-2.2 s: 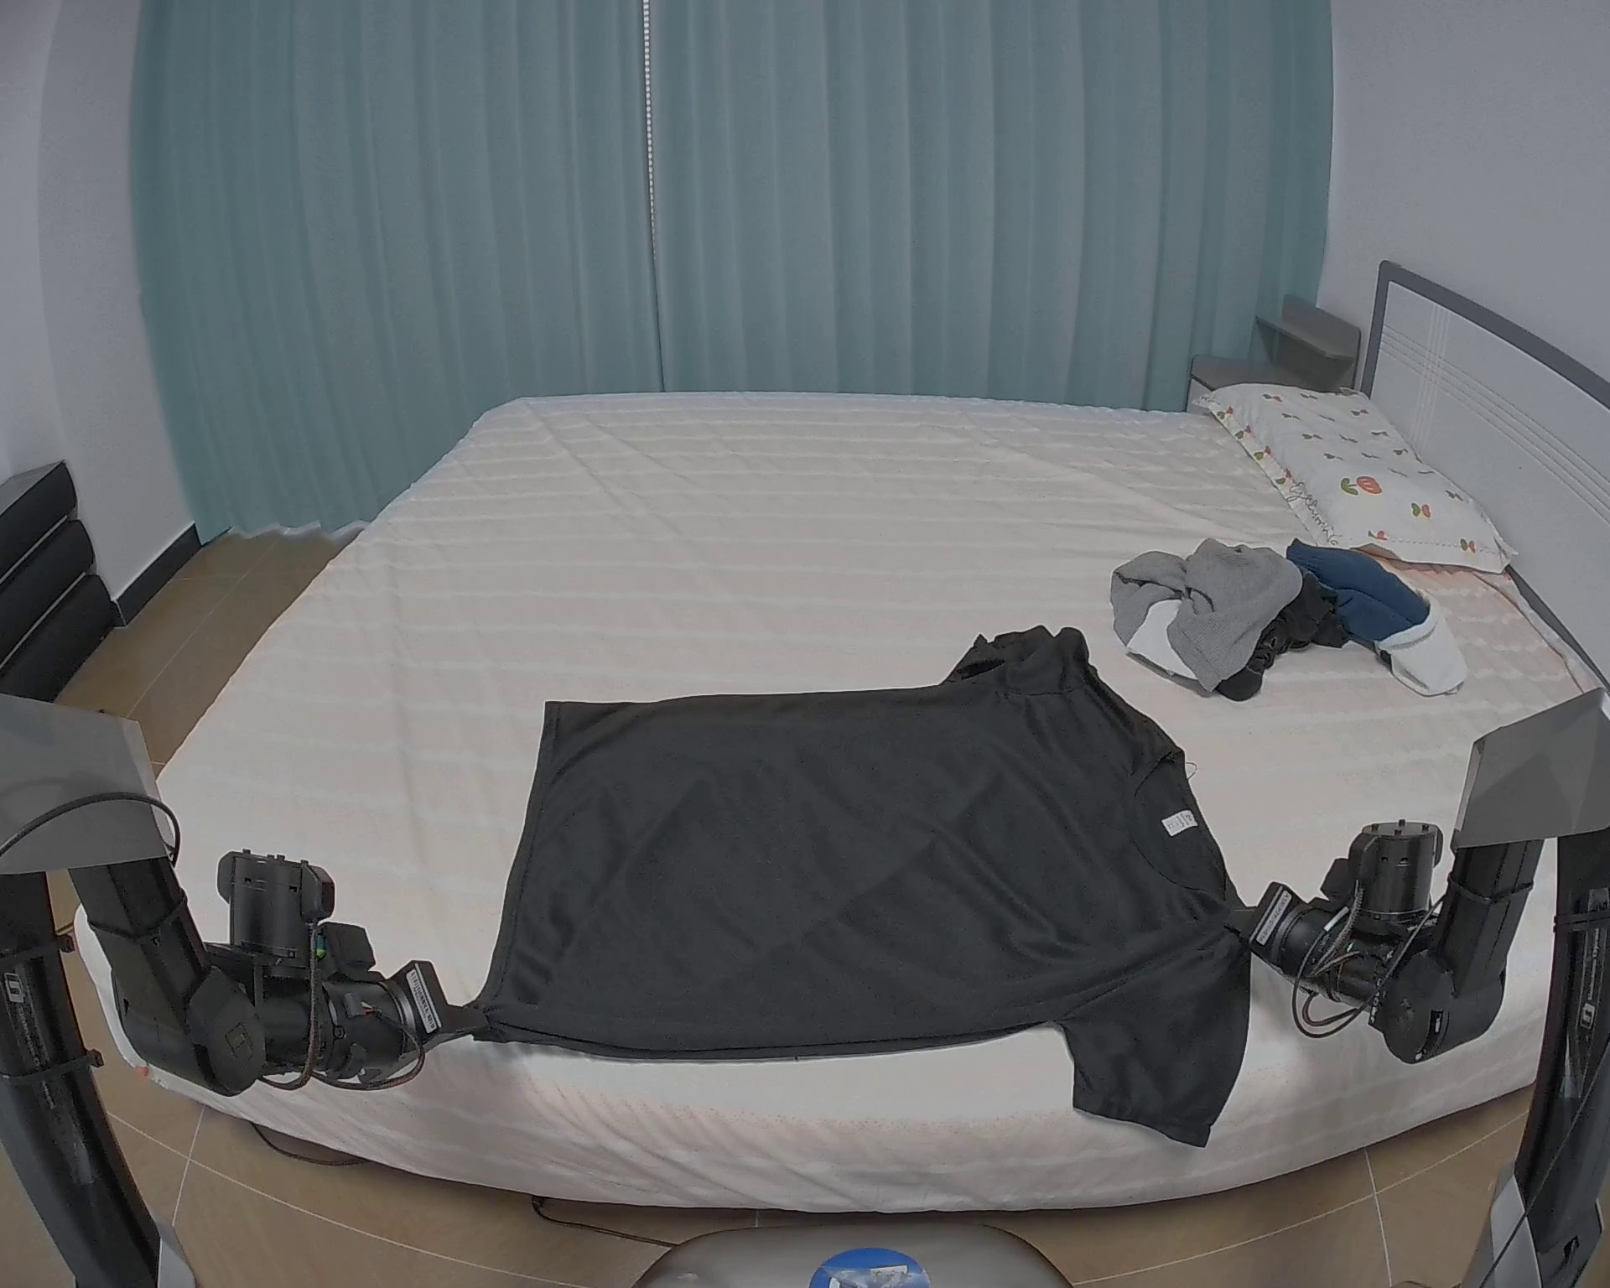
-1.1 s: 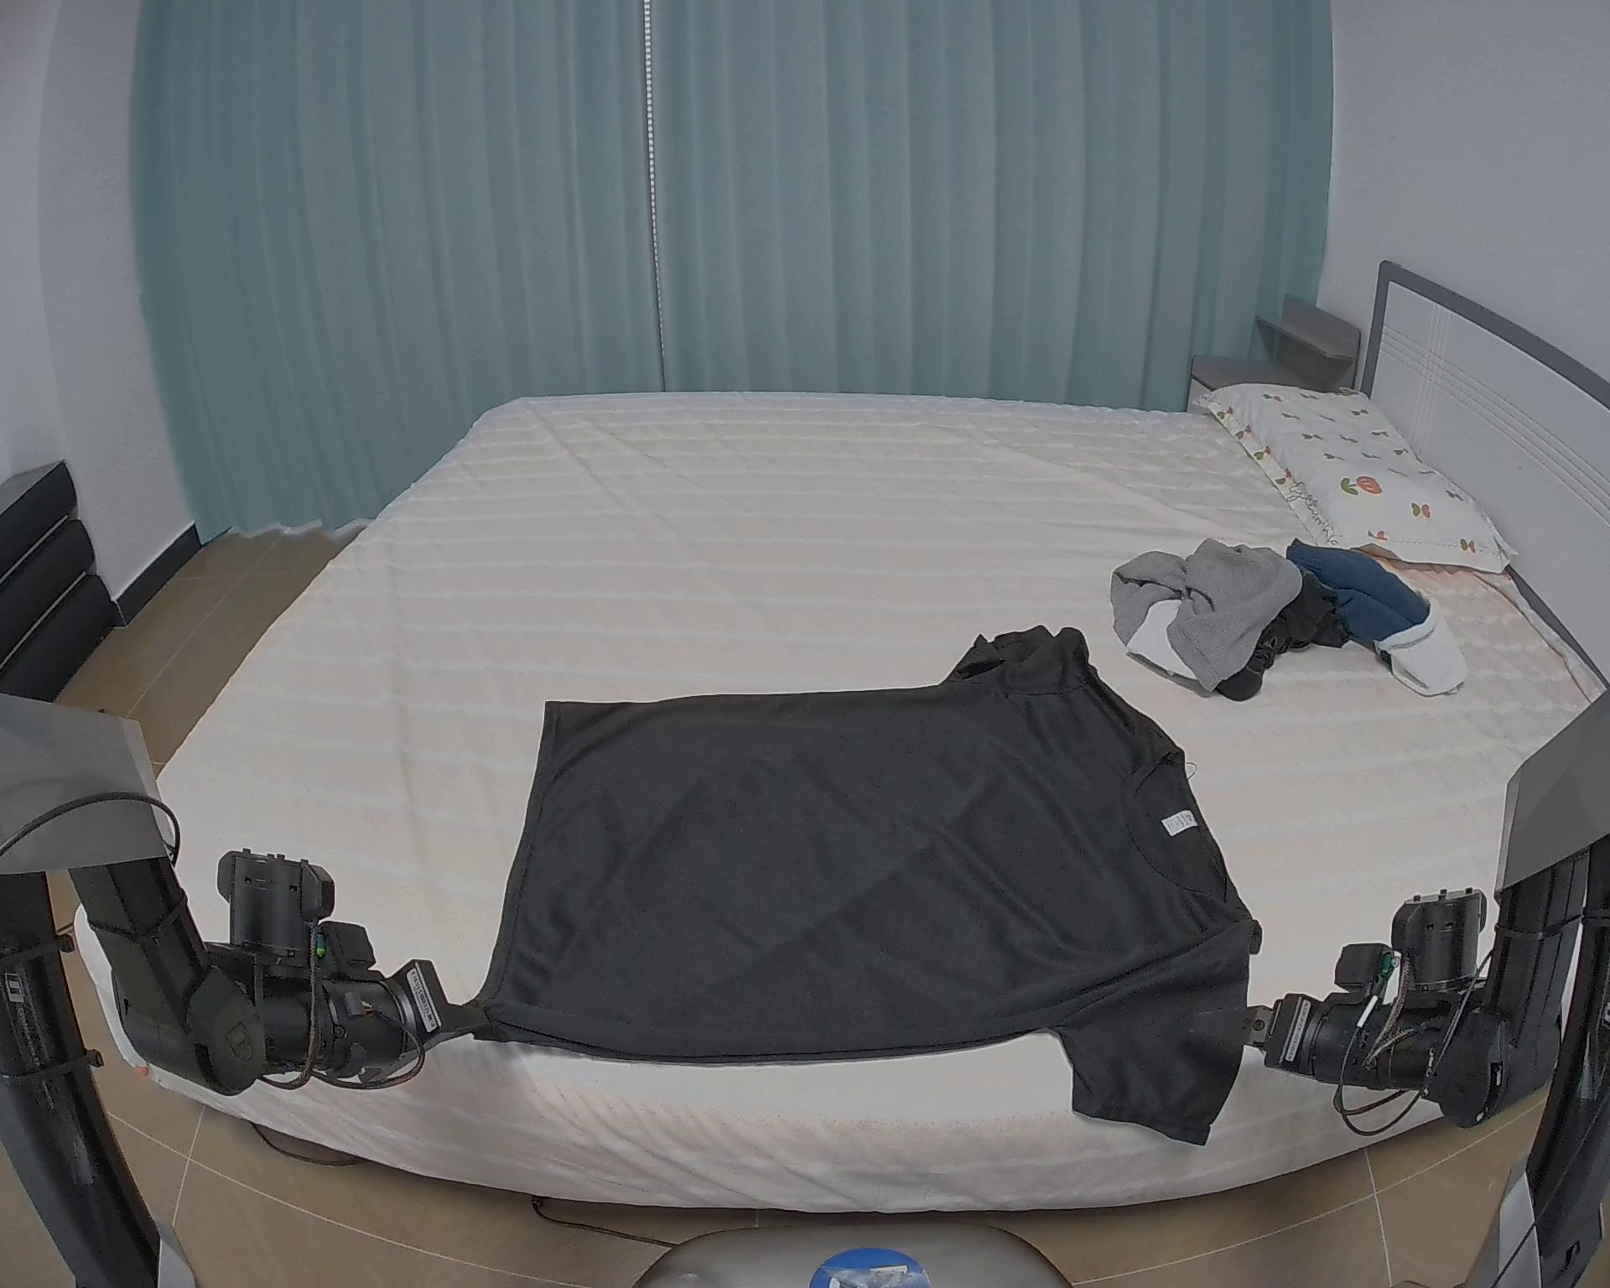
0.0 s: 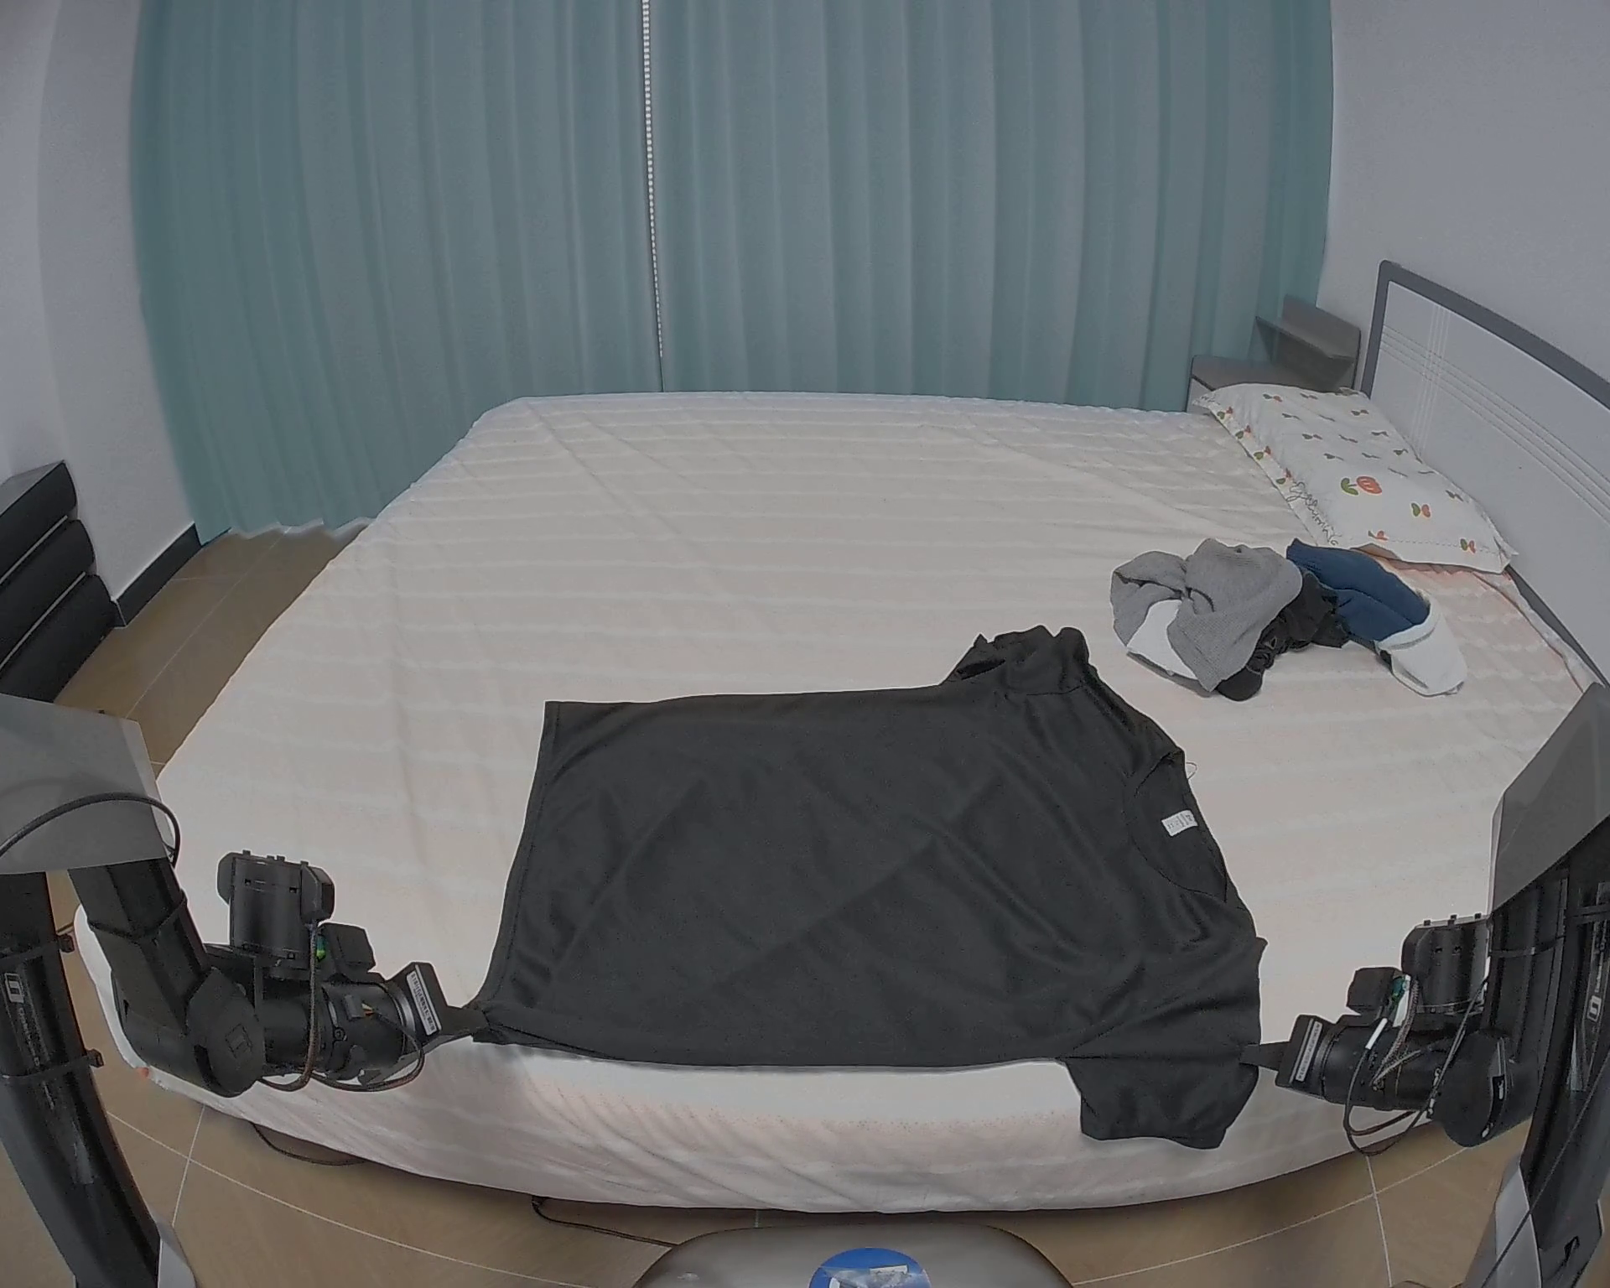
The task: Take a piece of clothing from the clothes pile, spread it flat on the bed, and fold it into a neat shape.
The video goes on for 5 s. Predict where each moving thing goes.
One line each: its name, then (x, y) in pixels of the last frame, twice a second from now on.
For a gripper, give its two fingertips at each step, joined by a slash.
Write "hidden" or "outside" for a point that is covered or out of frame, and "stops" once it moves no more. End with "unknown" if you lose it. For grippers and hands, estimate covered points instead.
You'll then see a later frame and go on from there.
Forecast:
black T-shirt: (896, 878) (898, 891) (897, 913) (896, 935) (895, 951) (895, 937) (894, 924) (893, 914) stops
robot's left gripper: (479, 1025)/(483, 1022) (474, 1049)/(479, 1047) (462, 1078)/(467, 1077) (444, 1112)/(449, 1112) (430, 1147)/(435, 1148) (428, 1158)/(434, 1160) (436, 1042)/(442, 1042) (450, 971)/(455, 970) (445, 966)/(450, 964) (447, 960)/(453, 958) (475, 928)/(480, 926)
robot's right gripper: (1249, 1044)/(1253, 1046) (1274, 1068)/(1278, 1069) (1298, 1096)/(1302, 1097) (1313, 1106)/(1317, 1107) (1326, 1134)/(1330, 1134) (1338, 1130)/(1343, 1130) (1341, 1046)/(1345, 1046) (1332, 958)/(1336, 959) (1316, 939)/(1321, 940) (1314, 926)/(1319, 927) (1292, 893)/(1295, 895)

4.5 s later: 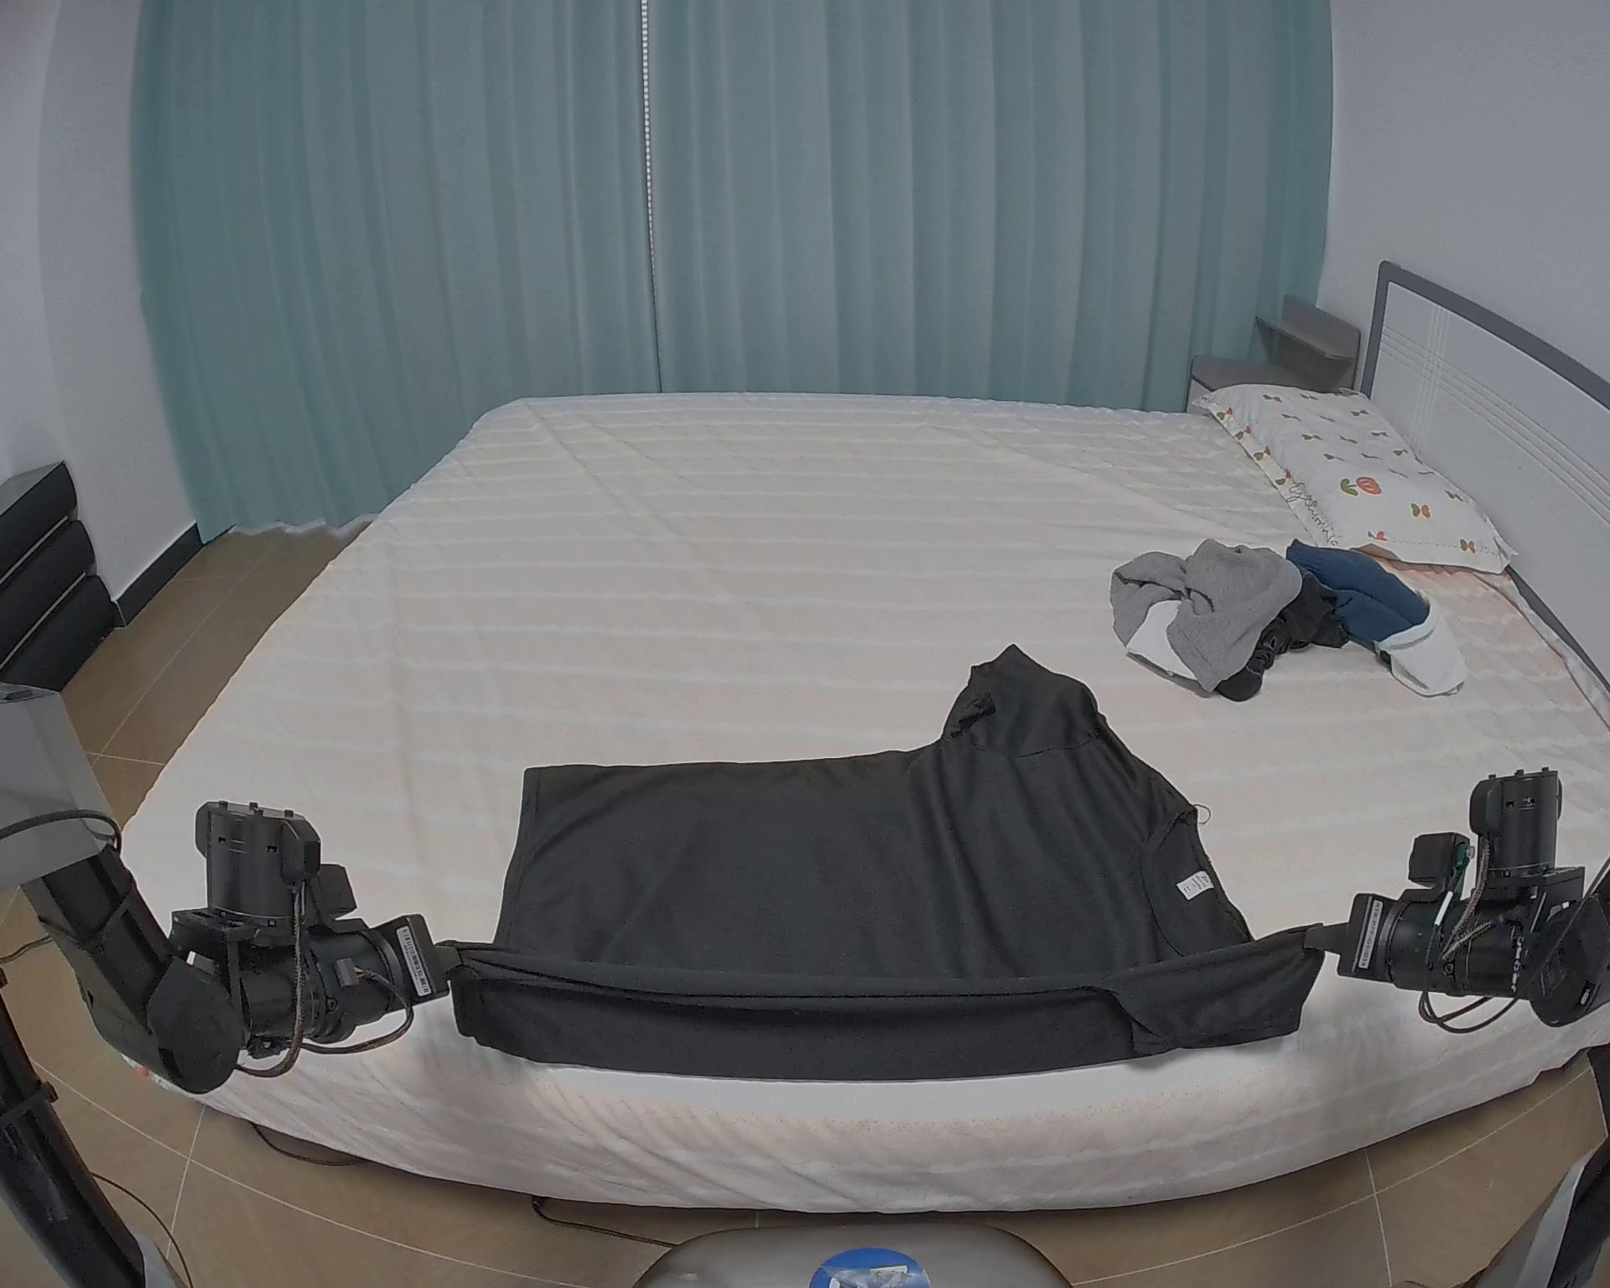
black T-shirt: (890, 906) (890, 904) (890, 903) (890, 903) (890, 903) (886, 903) (865, 909) (852, 936) (850, 966) stops
robot's left gripper: (447, 960)/(453, 958) (475, 928)/(480, 926) (500, 923)/(505, 920) (476, 944)/(551, 887) (461, 928)/(524, 851) (496, 933)/(551, 841) (509, 940)/(568, 849) (508, 940)/(571, 855) (501, 1012)/(585, 952) (517, 1032)/(608, 981) (501, 985)/(582, 922)
robot's right gripper: (1314, 926)/(1319, 927) (1292, 893)/(1295, 895) (1252, 873)/(1255, 875) (1208, 869)/(1264, 913) (1241, 833)/(1271, 921) (1237, 844)/(1250, 943) (1232, 866)/(1245, 962) (1225, 878)/(1240, 972) stops

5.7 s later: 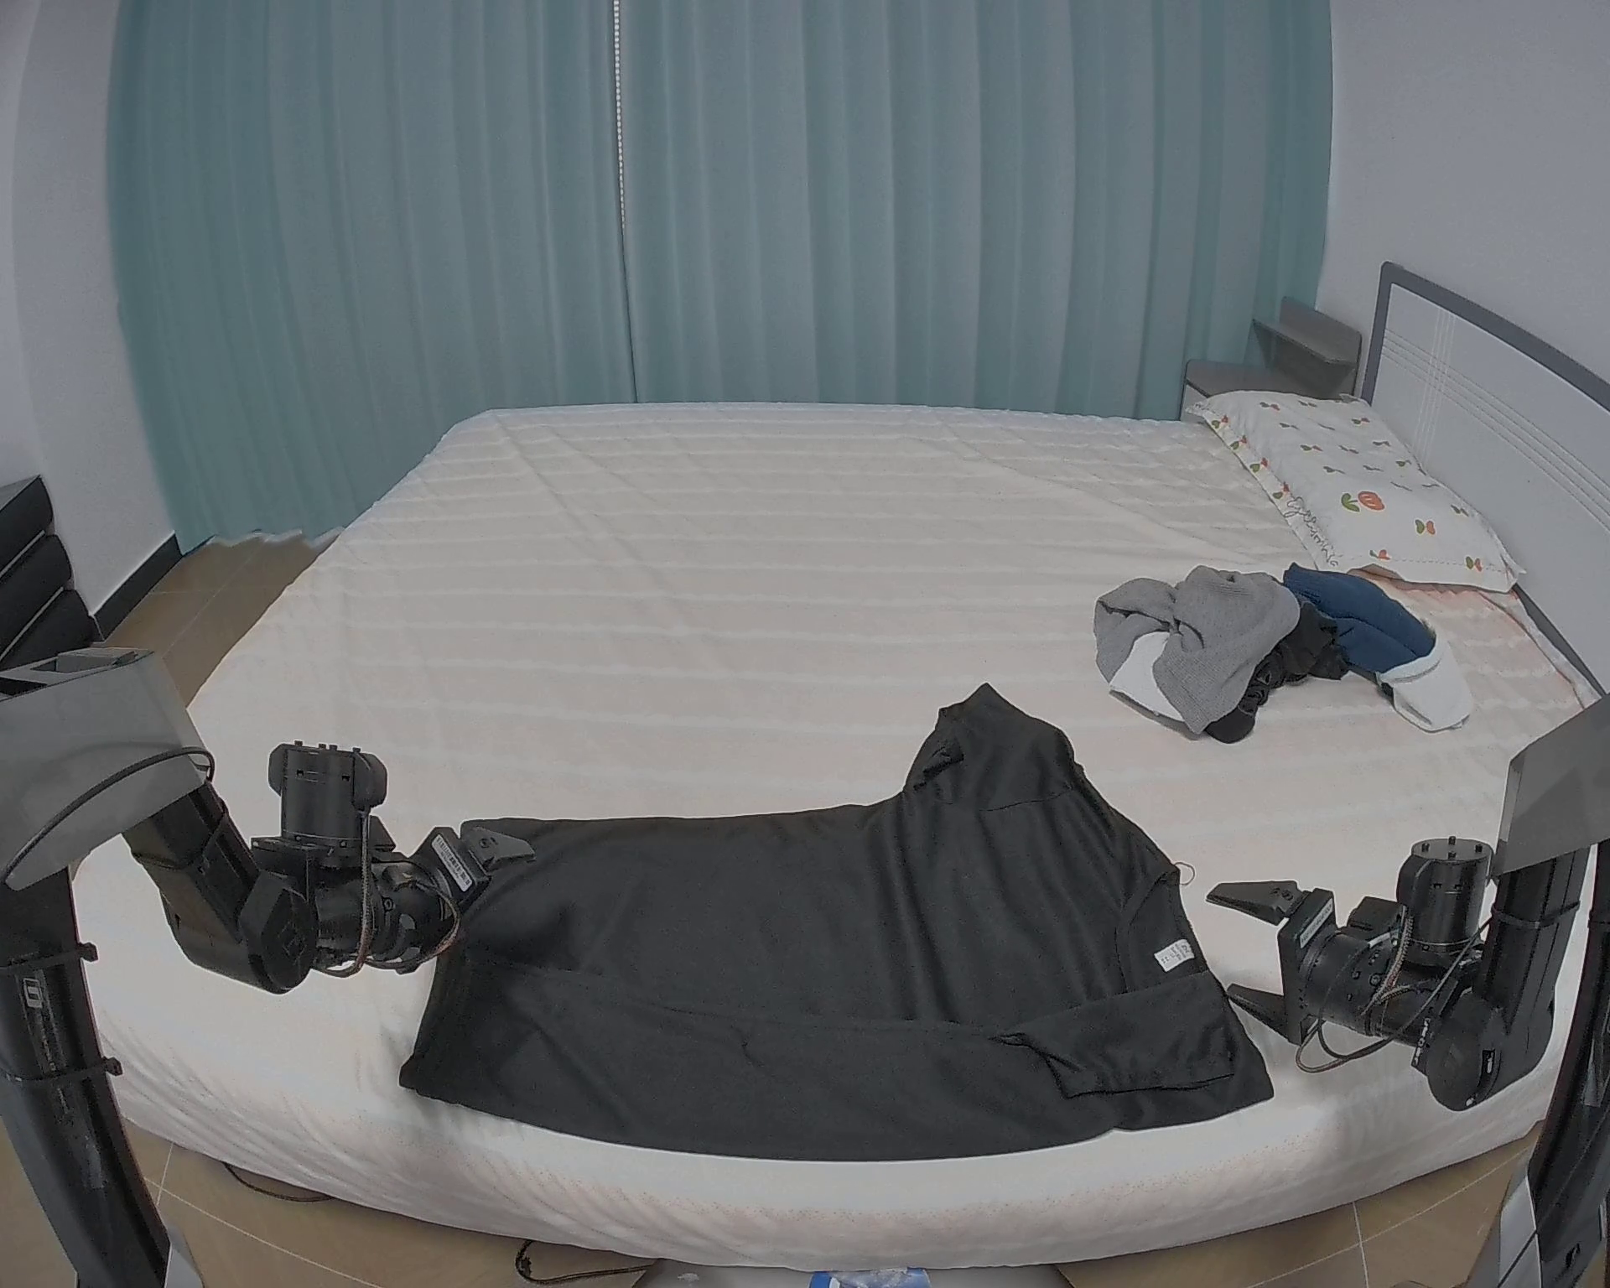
robot's left gripper: (462, 930)/(529, 856) (456, 956)/(532, 898) (463, 975)/(535, 926) (479, 952)/(483, 949) (463, 964)/(467, 961) (460, 965)/(464, 962) (460, 967)/(464, 964) (452, 965)/(456, 962) (449, 965)/(454, 963) (454, 974)/(459, 972) (407, 986)/(487, 933)
robot's right gripper: (1217, 885)/(1234, 978) (1217, 885)/(1234, 978) (1214, 889)/(1231, 981) (1214, 893)/(1237, 981) (1178, 891)/(1226, 951) (1156, 910)/(1221, 948) (1164, 952)/(1193, 964) (1185, 936)/(1189, 938) (1195, 901)/(1198, 903) (1197, 911)/(1200, 913) (1177, 885)/(1229, 936)

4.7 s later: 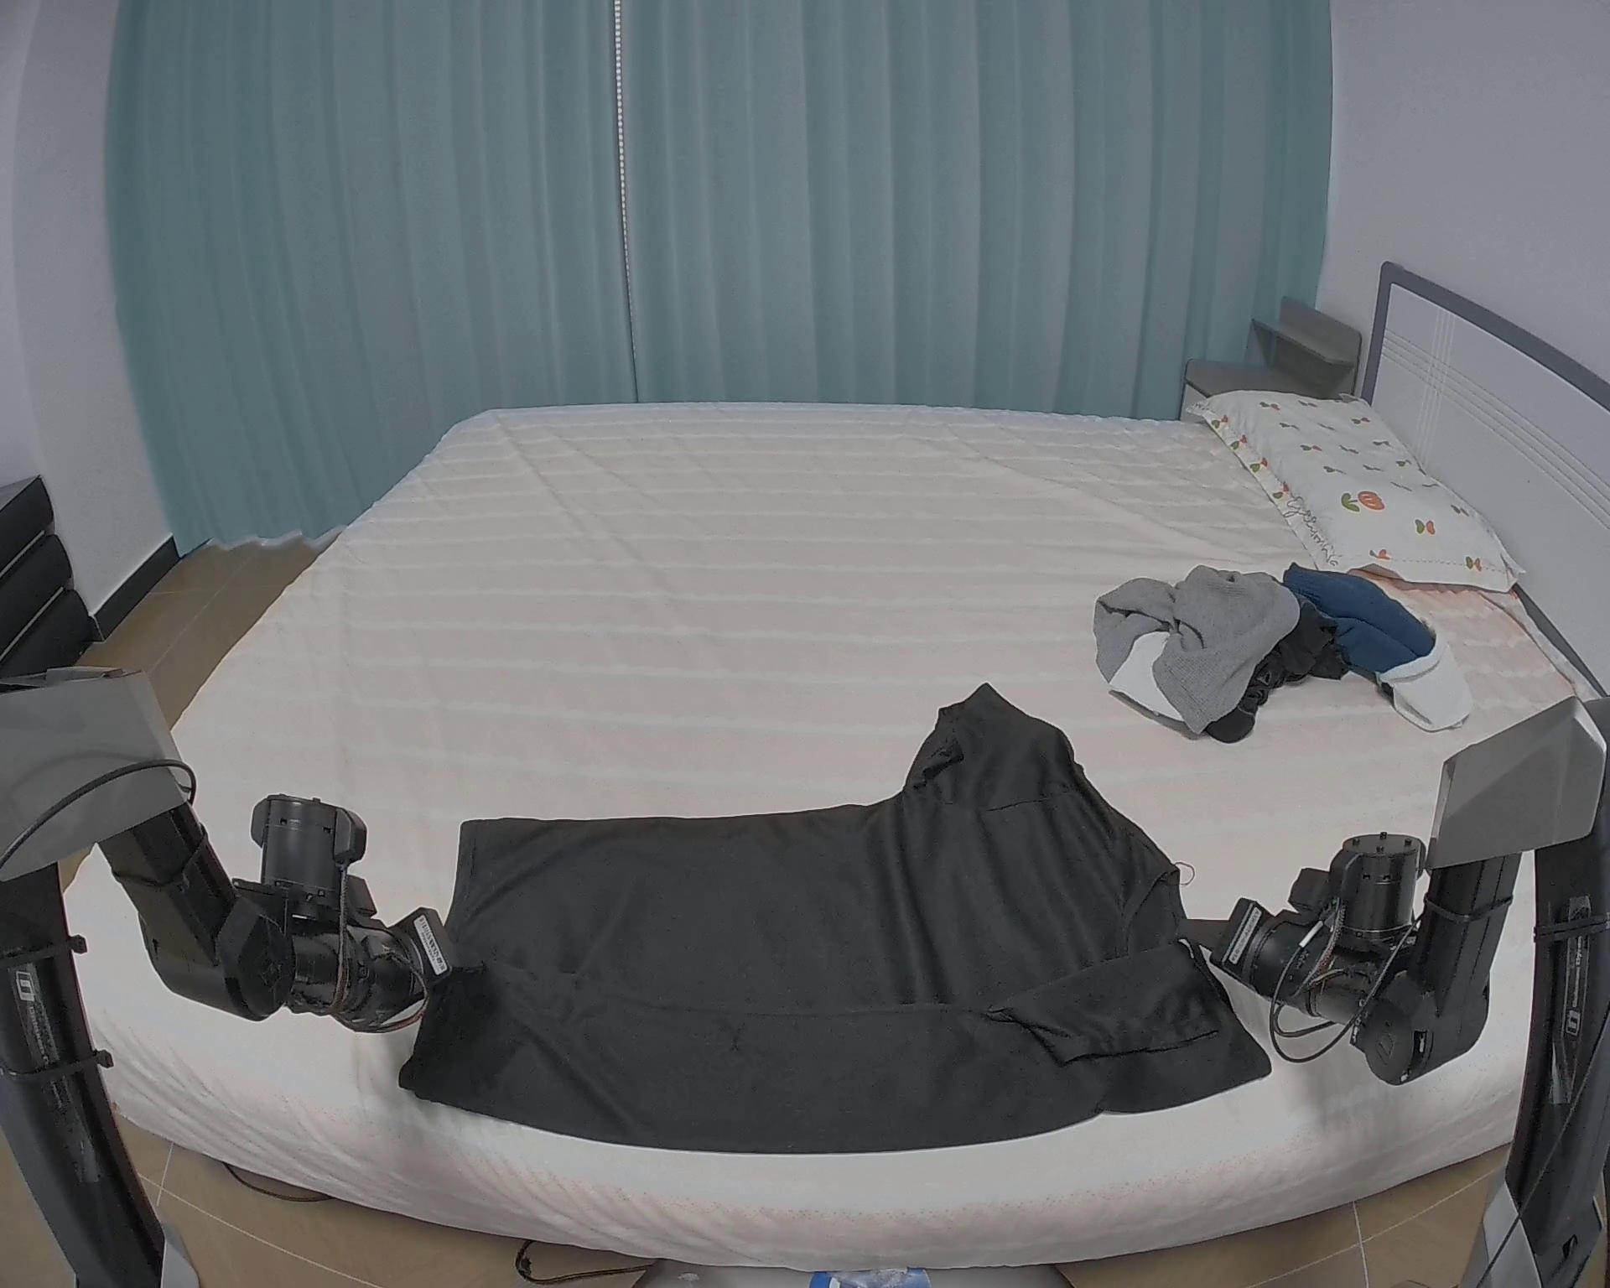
robot's left gripper: (441, 985)/(474, 965) (401, 976)/(478, 922) (384, 1075)/(466, 1037) (393, 1086)/(476, 1034) (425, 1074)/(431, 1071) (422, 1076)/(427, 1073) (422, 1076)/(427, 1074) (418, 1075)/(424, 1072) (400, 1073)/(405, 1070) (398, 1099)/(403, 1097) (344, 1094)/(439, 1067)
robot's right gripper: (1189, 915)/(1203, 924) (1184, 905)/(1232, 962) (1198, 943)/(1236, 1012) (1209, 946)/(1247, 1016) (1208, 964)/(1256, 1026) (1201, 1029)/(1270, 1076) (1195, 1032)/(1258, 1070) (1242, 1060)/(1246, 1062) (1253, 1064)/(1258, 1066) (1256, 1090)/(1262, 1092) (1239, 1045)/(1326, 1071)

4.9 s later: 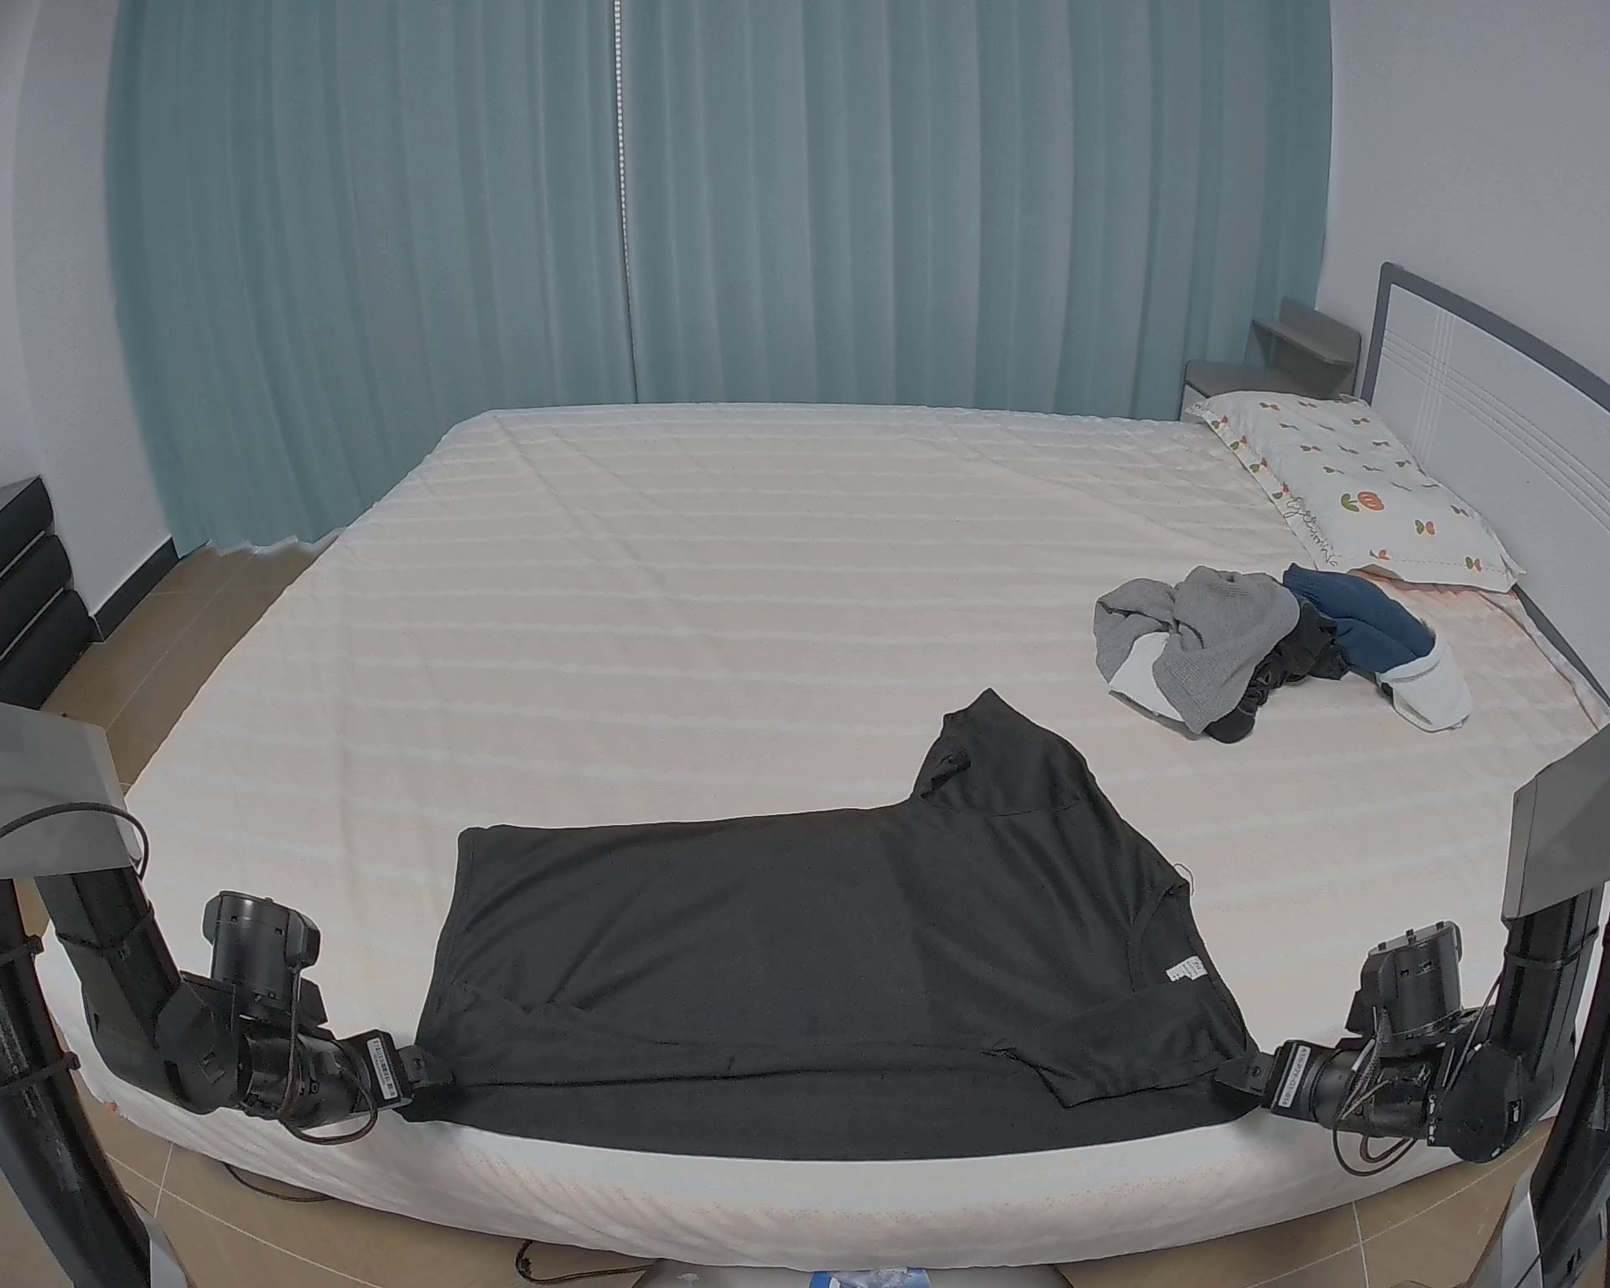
robot's left gripper: (349, 1103)/(444, 1076) (334, 1055)/(426, 1020) (334, 1042)/(423, 1000) (345, 1035)/(429, 985) (370, 965)/(440, 895) (410, 847)/(478, 781) (463, 866)/(535, 815) (445, 860)/(519, 811) (456, 861)/(529, 813) (487, 850)/(500, 841) (475, 829)/(479, 825)
robot's right gripper: (1228, 1059)/(1317, 1083) (1290, 954)/(1368, 996) (1290, 943)/(1367, 987) (1286, 944)/(1362, 989) (1228, 937)/(1277, 1010) (1225, 913)/(1258, 991) (1206, 965)/(1242, 1039) (1204, 973)/(1240, 1047) (1204, 973)/(1240, 1047) (1206, 967)/(1241, 1041) (1190, 855)/(1236, 925)

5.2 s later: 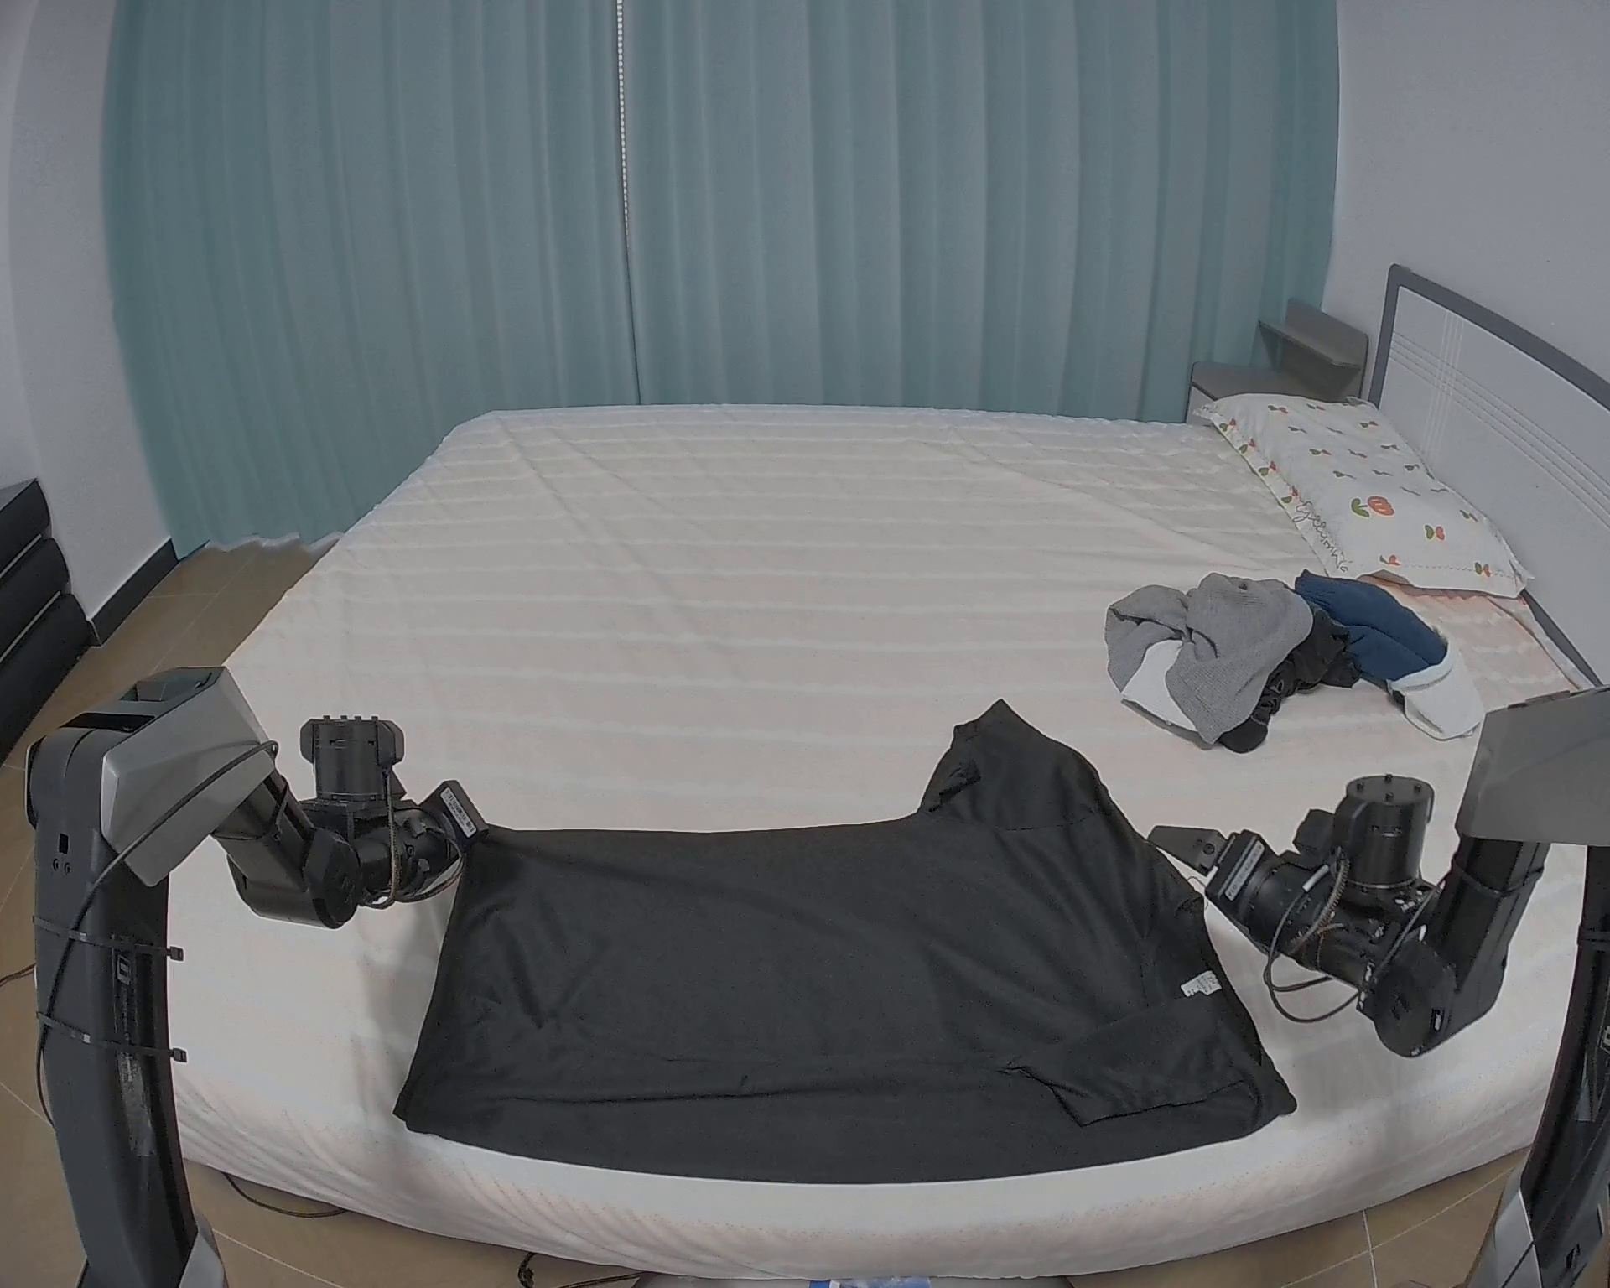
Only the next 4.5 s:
black T-shirt: (860, 986) (860, 986) (860, 986) (860, 983) (856, 972) (853, 964) (855, 972) (855, 996) (855, 1024) (858, 1039)
robot's left gripper: (475, 832)/(479, 829) (476, 841)/(479, 838) (476, 845)/(480, 842) (475, 839)/(479, 836) (462, 819)/(466, 815) (461, 814)/(465, 811) (461, 819)/(465, 816) (460, 839)/(464, 836) (448, 896)/(453, 895) (432, 971)/(436, 971)
robot's right gripper: (1158, 824)/(1215, 883) (1093, 744)/(1168, 784) (1059, 747)/(1131, 784) (1104, 771)/(1108, 773) (1137, 717)/(1140, 719) (1159, 721)/(1163, 724) (1164, 738)/(1168, 741) (1185, 778)/(1189, 781) (1194, 866)/(1198, 868) (1221, 928)/(1224, 930)

